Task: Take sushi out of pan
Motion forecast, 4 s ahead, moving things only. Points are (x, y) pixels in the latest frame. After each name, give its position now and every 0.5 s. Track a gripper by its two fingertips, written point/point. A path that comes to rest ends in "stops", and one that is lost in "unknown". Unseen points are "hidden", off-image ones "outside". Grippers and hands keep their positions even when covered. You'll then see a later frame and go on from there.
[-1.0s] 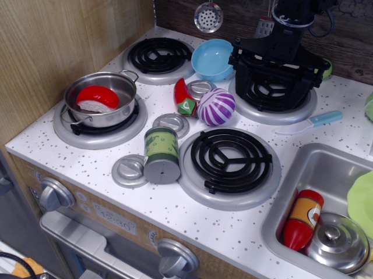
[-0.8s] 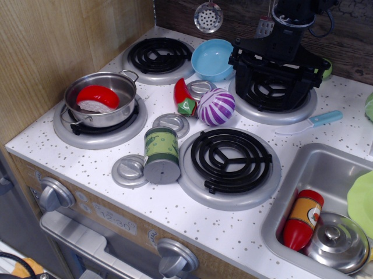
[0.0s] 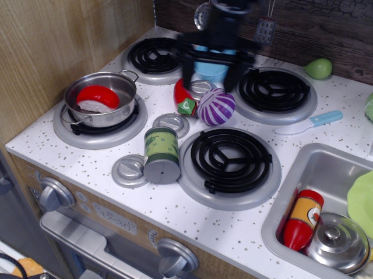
red and white sushi: (97, 99) (97, 99) (97, 99) (98, 99) (100, 99) (100, 94) (96, 74) (85, 123) (79, 150)
black robot gripper: (186, 87)/(228, 91) (122, 73)/(160, 71) (78, 80)/(111, 71) (83, 97)/(110, 86) (86, 103)/(108, 92) (86, 96)/(109, 86) (82, 73)/(107, 67) (69, 126)/(94, 115) (61, 158)/(83, 143)

